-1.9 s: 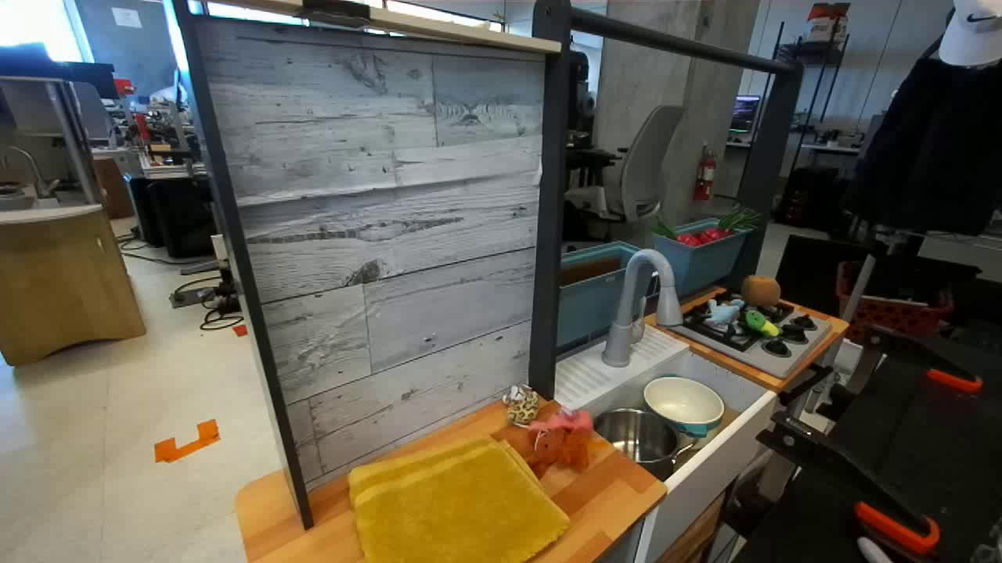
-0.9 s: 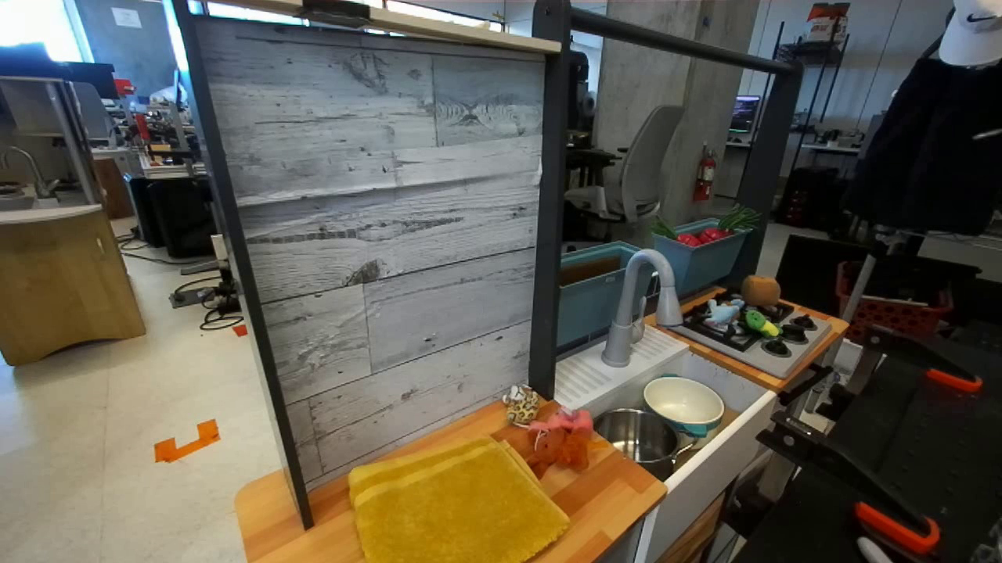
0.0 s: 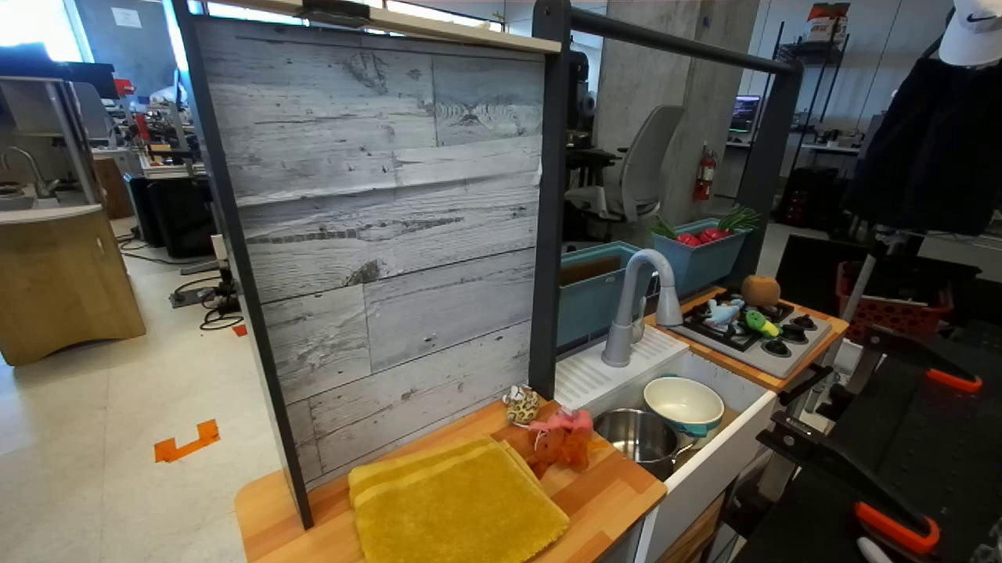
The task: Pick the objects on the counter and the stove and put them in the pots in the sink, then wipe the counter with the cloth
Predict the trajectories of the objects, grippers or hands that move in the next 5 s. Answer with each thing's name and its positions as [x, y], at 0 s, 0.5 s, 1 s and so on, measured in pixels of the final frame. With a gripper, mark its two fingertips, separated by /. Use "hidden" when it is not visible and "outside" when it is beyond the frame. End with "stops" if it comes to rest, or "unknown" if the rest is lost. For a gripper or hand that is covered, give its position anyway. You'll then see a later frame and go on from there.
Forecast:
gripper: outside outside outside outside outside [764, 56]/[693, 47] [735, 158]/[674, 157] [711, 168]/[648, 170] [695, 237]/[641, 252] [683, 243]/[630, 260] [664, 289]/[613, 311]

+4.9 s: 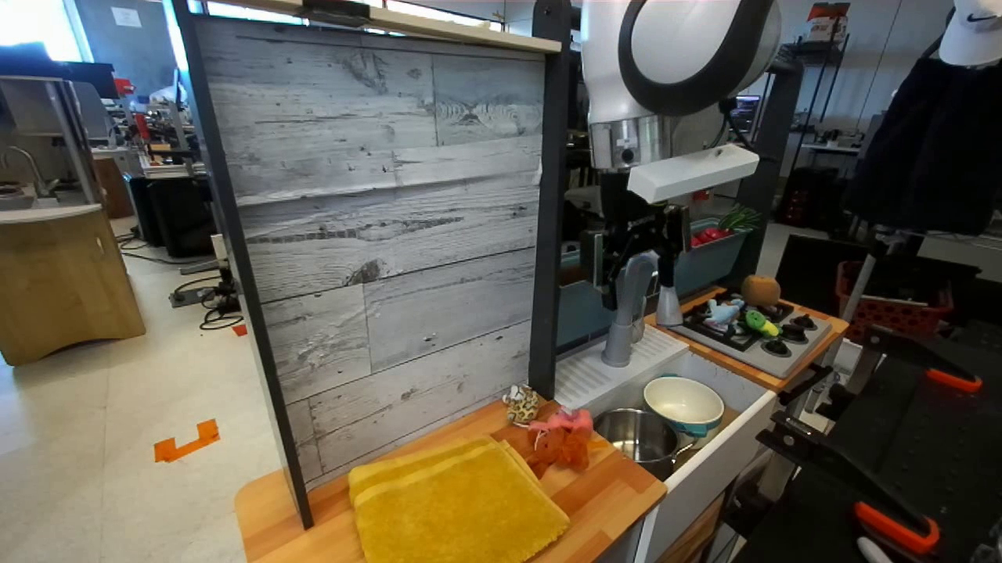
pink plush toy: [565, 425] [565, 425] [565, 425] [565, 425] [565, 425] [565, 425] [565, 425] [565, 425] [561, 426] [547, 430] [531, 435]
gripper: [665, 286]/[614, 307] [662, 286]/[611, 308] [662, 286]/[611, 308] [662, 286]/[611, 308] [648, 290]/[597, 310] [621, 342]/[569, 360] [628, 362]/[577, 383] [612, 385]/[560, 404] [603, 395]/[569, 408] [597, 410]/[569, 421] [582, 403]/[531, 424]

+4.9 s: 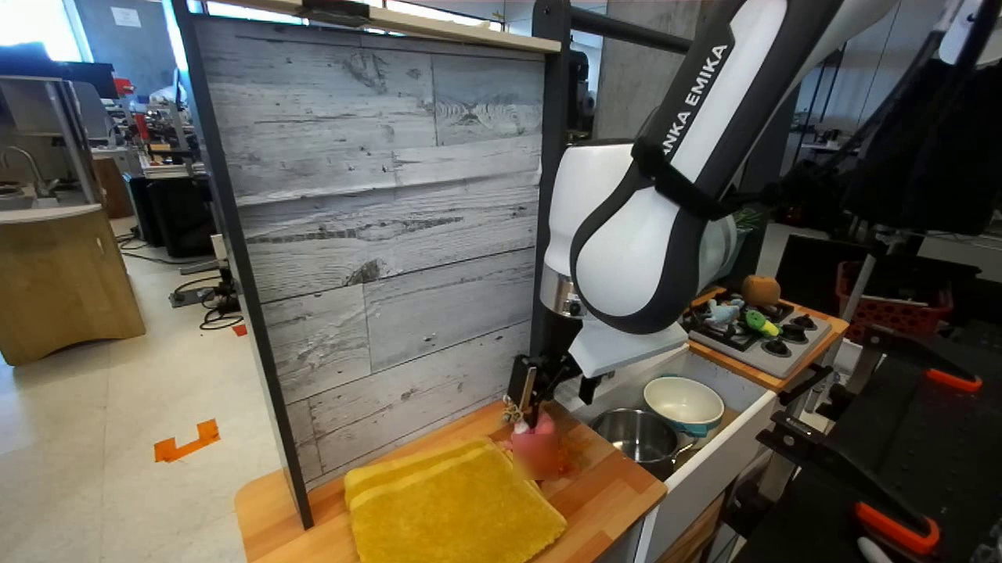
pink plush toy: [532, 433] [521, 442] [520, 439] [543, 441] [565, 443] [674, 361] [712, 330] [676, 339] [651, 433] [639, 441] [626, 449]
orange plush toy: [545, 460] [535, 468] [535, 468] [546, 476] [557, 485] stops
gripper: [584, 402]/[534, 423] [571, 412]/[525, 432] [539, 423]/[522, 431] [520, 427]/[519, 427] [572, 432]/[571, 432] [690, 349]/[690, 349] [720, 323]/[720, 323] [687, 328]/[687, 328] [691, 338]/[679, 342] [692, 341]/[650, 361] [659, 349]/[603, 372]

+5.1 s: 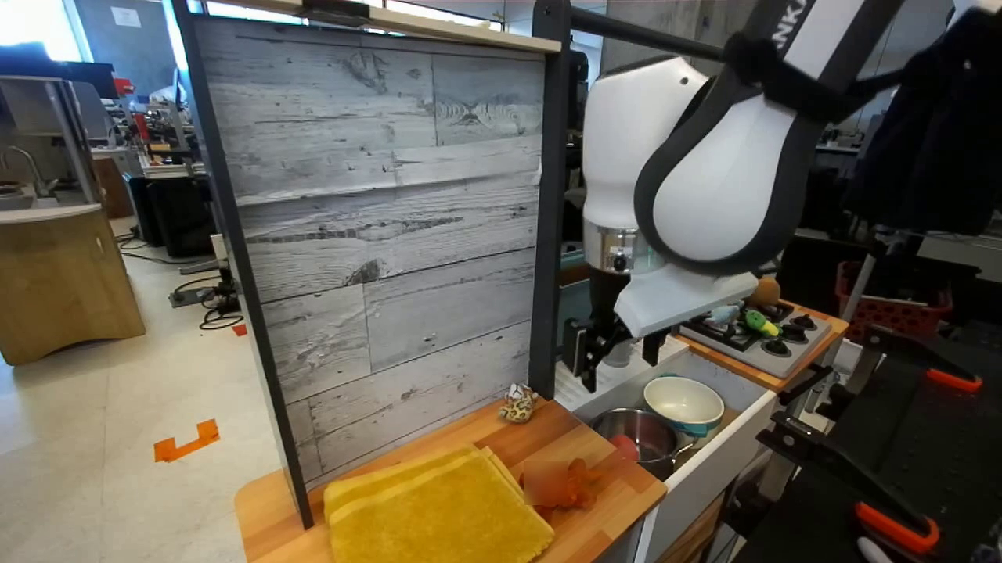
orange plush toy: [562, 486] [557, 490] [507, 547] [519, 543] [562, 523] [614, 418] [645, 347] [645, 401] [645, 441] stops
yellow cloth: [434, 518] [430, 519] [380, 535] stops
gripper: [649, 360]/[594, 385] [581, 437]/[525, 472] [538, 501]/[472, 540] [529, 522]/[498, 535] [558, 509]/[555, 510] [608, 395]/[605, 395] [649, 324]/[643, 325] [651, 327]/[613, 331] [611, 338]/[555, 352] [603, 341]/[546, 354] [565, 347]/[508, 356]

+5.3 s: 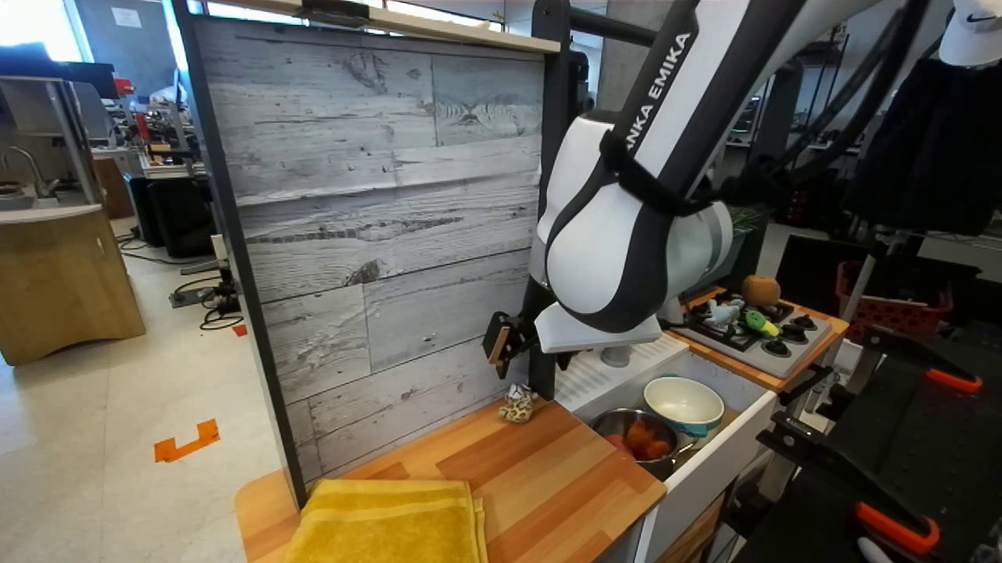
leopard-spotted plush toy: [518, 405] [517, 405] [529, 407] [604, 401] [670, 396] [683, 402] [693, 407] [690, 409] stops
gripper: [559, 365]/[503, 374] [555, 398]/[508, 404] [536, 410]/[520, 412] [589, 440]/[581, 441] [683, 393]/[675, 394] [711, 369]/[703, 369] [730, 366]/[695, 367] [782, 361]/[717, 368] [878, 314]/[811, 333] [886, 284]/[815, 293] [873, 267]/[804, 274]

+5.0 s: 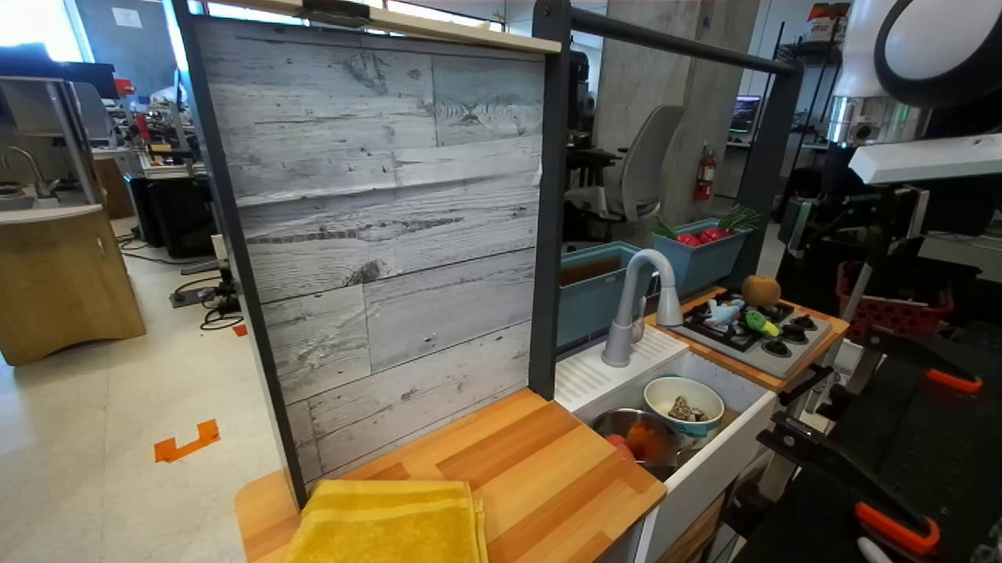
gripper: [873, 267]/[804, 274] [877, 225]/[807, 218] [869, 226]/[802, 214] [858, 210]/[797, 210] [843, 197]/[789, 207] [811, 220]/[761, 225] [777, 271]/[729, 266] [776, 270]/[728, 266] [756, 273]/[709, 271] [742, 306]/[696, 305] [730, 317]/[707, 317]

